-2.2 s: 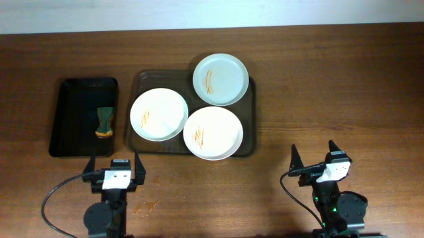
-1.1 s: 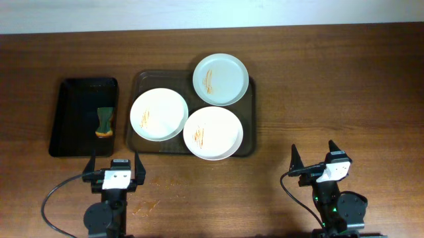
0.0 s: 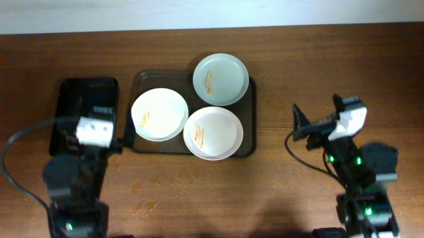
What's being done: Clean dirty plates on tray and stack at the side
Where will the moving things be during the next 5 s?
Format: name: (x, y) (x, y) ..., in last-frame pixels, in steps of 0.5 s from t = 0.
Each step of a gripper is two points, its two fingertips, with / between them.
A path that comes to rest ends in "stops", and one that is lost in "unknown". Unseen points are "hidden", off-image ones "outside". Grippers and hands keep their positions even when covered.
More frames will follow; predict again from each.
cream white plate: (159, 114) (159, 114) (159, 114) (159, 114) (159, 114) (157, 110) (156, 104) stops
robot's left gripper: (81, 97)/(126, 105) (99, 62)/(134, 72) (98, 73)/(132, 75) (48, 102)/(77, 88) (51, 104)/(80, 90) (59, 102)/(88, 91) (60, 104)/(89, 92) (77, 108)/(104, 97) (95, 114)/(113, 111) (96, 121)/(111, 118) (107, 124)/(107, 124)
robot's right gripper: (293, 104)/(330, 94) (279, 76)/(310, 72) (222, 60)/(248, 57) (173, 95)/(191, 91) (175, 104)/(187, 102) (184, 109)/(185, 109) (176, 104)/(185, 104) (186, 105)/(187, 105) stops

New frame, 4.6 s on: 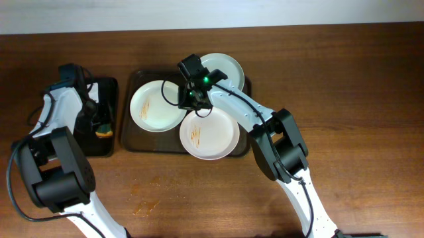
cream white plate: (158, 106) (158, 106) (158, 106) (157, 108) (157, 111) (156, 112) (155, 111) (155, 110) (154, 111) stops
green and yellow sponge: (105, 122) (105, 122) (140, 89) (151, 104) (149, 113) (144, 110) (146, 105) (151, 104) (151, 112) (145, 115) (136, 85)
robot's left gripper: (97, 123)/(112, 120) (107, 123)/(107, 123) (139, 88)/(139, 88) (146, 117)/(146, 117) (139, 106)/(139, 106) (154, 99)/(154, 99) (156, 109)/(156, 109) (147, 113)/(147, 113) (143, 106)/(143, 106) (149, 100)/(149, 100) (156, 98)/(156, 98)
robot's right gripper: (184, 105)/(185, 105) (184, 104)/(184, 104) (184, 104)/(184, 104) (183, 105)/(183, 105) (182, 105)/(182, 105) (182, 106)/(182, 106) (181, 107)/(181, 107) (180, 108)/(180, 108) (180, 108)/(180, 108) (180, 108)/(180, 108) (179, 111)/(179, 111)

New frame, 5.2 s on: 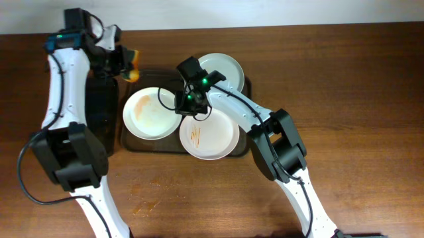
cream white plate: (152, 113) (157, 95) (162, 78) (189, 72) (282, 71) (294, 100) (294, 109) stops
pinkish white plate: (209, 133) (209, 133) (209, 133) (209, 133) (209, 133) (209, 133) (209, 133) (209, 133) (210, 128) (217, 128) (217, 127)
green and yellow sponge: (132, 66) (117, 69) (103, 72) (101, 73) (117, 72) stops
robot's left gripper: (131, 66)/(131, 66) (107, 70)/(107, 70) (97, 73)/(97, 73) (98, 74)/(98, 74) (117, 71)/(117, 71) stops
robot's right gripper: (179, 112)/(179, 112) (177, 71)/(177, 71) (188, 60)/(188, 60) (194, 64)/(194, 64) (318, 75)/(319, 75) (315, 111)/(331, 118) (241, 96)/(259, 99) (248, 126)/(254, 127) (249, 121)/(249, 121) (251, 121)/(265, 121) (236, 125)/(250, 126)

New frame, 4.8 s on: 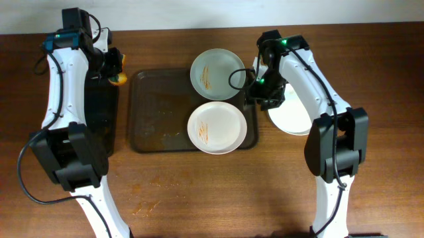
pinkish white plate: (217, 128) (215, 126) (186, 121) (167, 117) (166, 117) (166, 115) (166, 113) (168, 113) (168, 112) (167, 115) (166, 115)
green and yellow sponge: (119, 70) (119, 70) (123, 71) (127, 76) (141, 97) (157, 114) (158, 111) (168, 118) (165, 114) (162, 118) (164, 119)
robot's left gripper: (118, 69)/(118, 69) (118, 69)/(118, 69) (119, 69)/(119, 69) (127, 73)/(127, 73) (148, 94)/(148, 94) (160, 123)/(160, 123) (157, 111)/(157, 111) (160, 97)/(160, 97) (162, 129)/(162, 129) (146, 113)/(146, 113) (170, 118)/(170, 118)
robot's right gripper: (244, 108)/(259, 109) (242, 131)/(242, 131) (197, 116)/(197, 116) (190, 118)/(197, 119) (193, 118)/(193, 118) stops

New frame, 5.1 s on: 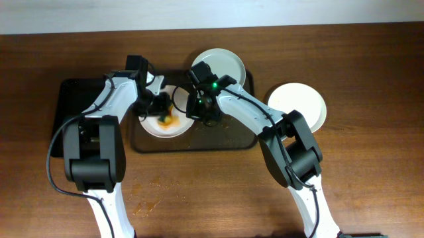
pinkish white plate: (166, 112) (162, 125) (166, 113) (171, 108) (176, 104) (182, 97) (186, 76) (254, 71) (290, 102) (297, 108) (297, 108)
pale blue plate: (218, 74) (218, 74) (218, 74) (218, 74) (218, 74) (218, 74) (218, 74) (218, 74) (218, 74) (218, 74) (211, 81)
green and yellow sponge: (166, 115) (143, 126) (165, 116) (143, 101) (122, 87) (108, 75) stops
robot's left gripper: (167, 111)/(167, 111) (144, 126)/(144, 126) (167, 114)/(167, 114) (142, 71)/(142, 71) (121, 80)/(121, 80) (107, 74)/(107, 74) stops
robot's right gripper: (193, 117)/(193, 117) (190, 120)/(190, 120) (192, 117)/(192, 117) (192, 118)/(192, 118) (195, 117)/(195, 117) (205, 84)/(205, 84) (202, 73)/(202, 73) (287, 72)/(287, 73) (319, 116)/(326, 120) (246, 63)/(260, 69) (236, 93)/(236, 93)

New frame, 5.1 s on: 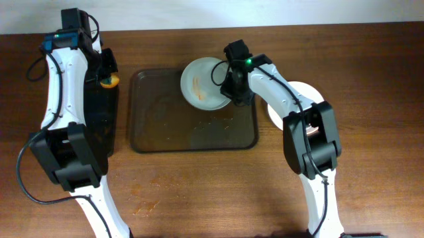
pale blue plate: (209, 83) (190, 108) (185, 108) (185, 100) (185, 101) (183, 103) (183, 102) (183, 99) (182, 104) (182, 101) (180, 100)
green and yellow sponge: (110, 74) (110, 74) (121, 79) (162, 94) (176, 107) (177, 114) (179, 106) (181, 94) (165, 104) (168, 98) (164, 103)
robot's left gripper: (109, 72)/(109, 72) (109, 72)/(109, 72) (112, 76)/(112, 76) (168, 93)/(168, 93) (177, 86)/(177, 86) (177, 117)/(177, 117) (166, 94)/(166, 94) (184, 97)/(184, 97) (167, 107)/(167, 107) (176, 93)/(176, 93) (161, 104)/(161, 104)
robot's right gripper: (231, 98)/(231, 98) (211, 98)/(222, 98) (212, 106)/(212, 106) (210, 107)/(210, 107) (209, 107)/(209, 107) (208, 107)/(208, 107) (208, 106)/(208, 106) (208, 106)/(208, 106) (207, 107)/(208, 107) (207, 107)/(207, 107) (200, 100)/(206, 101)

